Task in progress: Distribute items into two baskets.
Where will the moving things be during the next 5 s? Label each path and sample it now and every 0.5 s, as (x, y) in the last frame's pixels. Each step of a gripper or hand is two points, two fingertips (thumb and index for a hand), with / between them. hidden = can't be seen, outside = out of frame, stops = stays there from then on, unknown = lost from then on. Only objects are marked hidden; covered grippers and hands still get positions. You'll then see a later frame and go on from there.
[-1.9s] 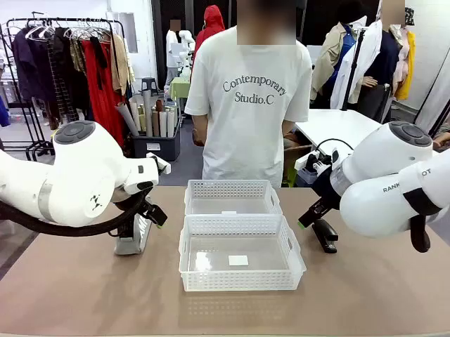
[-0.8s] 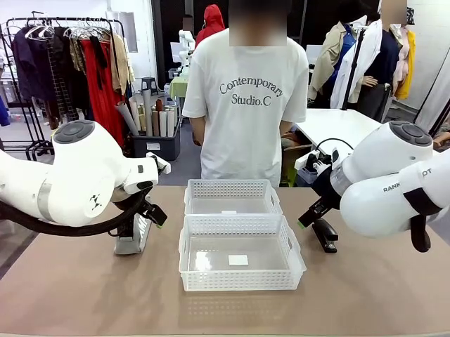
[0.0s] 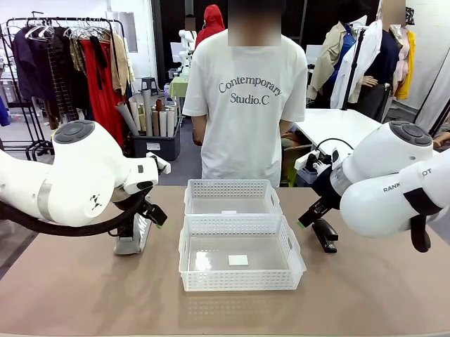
robot's left gripper: (161, 226)/(137, 212) (160, 224)/(137, 211) (173, 201)/(147, 194) (179, 175)/(154, 179) (177, 176)/(152, 180) (178, 172)/(154, 184) (192, 120)/(177, 149) (179, 87)/(172, 123) (159, 75)/(158, 113) (154, 69)/(155, 108) (149, 64)/(152, 105)
robot's right gripper: (320, 209)/(300, 224) (311, 211)/(290, 224) (312, 195)/(291, 203) (303, 177)/(284, 174) (302, 174)/(286, 168) (296, 176)/(281, 163) (288, 152)/(280, 125) (298, 118)/(297, 82) (315, 106)/(318, 68) (320, 107)/(324, 69) (322, 104)/(328, 65)

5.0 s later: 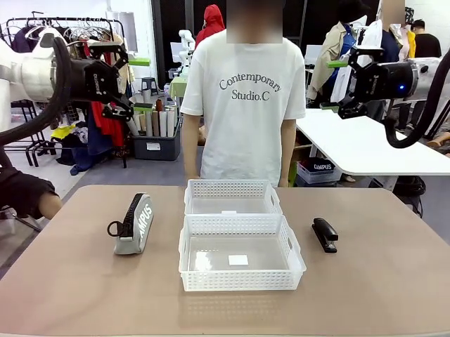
hand on the left: outside outside outside outside (170, 156)/(146, 149) (175, 165)/(150, 179) (176, 164)/(152, 179) stops
robot's left gripper: (149, 64)/(152, 105) (142, 51)/(147, 94) (142, 51)/(148, 94) (143, 52)/(148, 95) (143, 52)/(148, 95) (143, 52)/(148, 95) (143, 52)/(148, 95) (152, 76)/(146, 115) (147, 118)/(118, 140) (124, 157)/(90, 161) (122, 160)/(88, 161)
robot's right gripper: (322, 104)/(328, 65) (326, 90)/(335, 48) stops

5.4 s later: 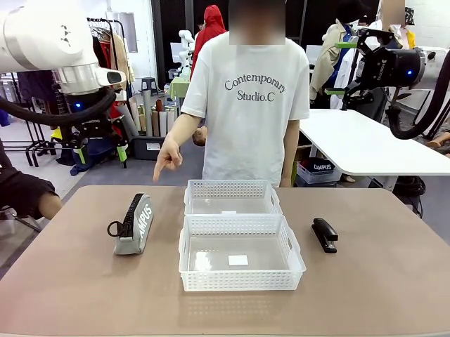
gray CAMPUS pencil case: (134, 226) (134, 226) (134, 226) (134, 226) (134, 226) (134, 226) (130, 210) (126, 187) (124, 157) (123, 131) (126, 126)
hand on the left: (176, 165)/(155, 181) (175, 166)/(154, 183) (175, 167)/(154, 185) (174, 168)/(153, 186) (175, 168)/(153, 186) (176, 169)/(153, 187) (198, 165)/(186, 176) (200, 180)/(193, 187) outside outside outside
robot's left gripper: (122, 160)/(88, 161) (135, 180)/(102, 183) (139, 201)/(107, 202) (142, 212)/(112, 212) (144, 218)/(120, 218) (137, 219)/(128, 219) (133, 212)/(129, 212) (128, 181)/(124, 181) (122, 147)/(118, 147) (126, 116)/(122, 116) (130, 113)/(125, 112)

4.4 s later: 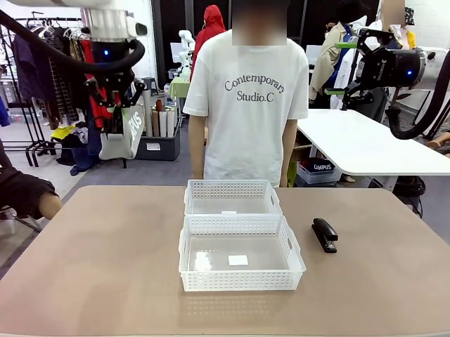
gray CAMPUS pencil case: (122, 132) (125, 127) (127, 123) (127, 123) (127, 123) (127, 124) (131, 132) (141, 136) (161, 140) (183, 147) (201, 152)
hand on the left: outside outside outside (220, 147)/(219, 157) (229, 185)/(213, 210) (230, 185)/(213, 211) (229, 184)/(213, 210) (228, 184)/(213, 211) (227, 185)/(210, 212) (226, 186)/(209, 212) outside
robot's left gripper: (125, 121)/(121, 121) (130, 112)/(125, 112) (130, 113)/(125, 113) (130, 113)/(125, 113) (130, 113)/(125, 113) (129, 114)/(125, 114) (130, 124)/(126, 123) (141, 128)/(138, 127) (162, 132)/(160, 131) (181, 141)/(180, 140) (199, 145)/(199, 143)

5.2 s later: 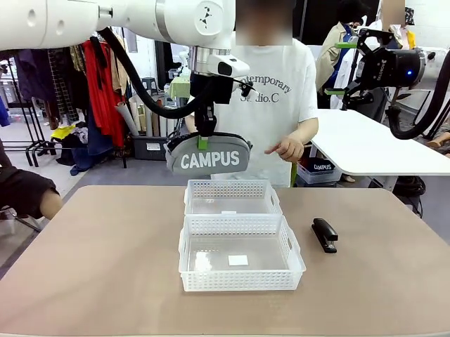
gray CAMPUS pencil case: (208, 154) (217, 161) (221, 162) (221, 164) (221, 164) (221, 164) (221, 164) (221, 164) (227, 176) (232, 196) (233, 217)
hand on the right: (265, 152)/(277, 152) (259, 157)/(281, 136) (261, 158)/(281, 138) (260, 157)/(281, 139) (259, 145)/(284, 136) (279, 156)/(282, 165) (273, 166)/(277, 182) (267, 176)/(272, 198) (266, 180)/(271, 205) stops
robot's left gripper: (203, 148)/(203, 147) (212, 156)/(211, 154) (216, 157)/(215, 155) (216, 158)/(215, 157) (216, 158)/(215, 157) (216, 158)/(215, 157) (216, 158)/(215, 157) (216, 158)/(215, 157) (220, 166)/(220, 165) (231, 194)/(231, 192) (232, 220)/(232, 218)

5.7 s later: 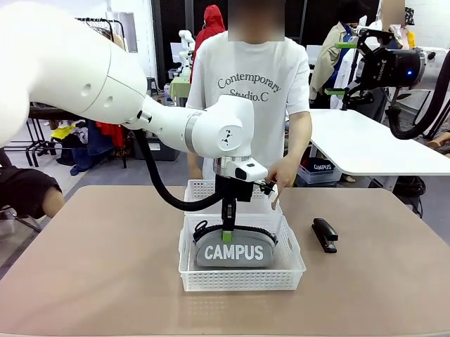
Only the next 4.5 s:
hand on the right: (268, 183)/(274, 209) (274, 167)/(278, 188) outside outside outside outside outside outside outside outside
robot's left gripper: (228, 240)/(228, 238) (228, 242)/(229, 235) (229, 243)/(230, 228) (229, 241)/(230, 224) (229, 242)/(230, 226) (228, 238)/(229, 222) (222, 202)/(221, 186) (218, 170)/(204, 159) (208, 141)/(183, 135) (209, 144)/(185, 138)

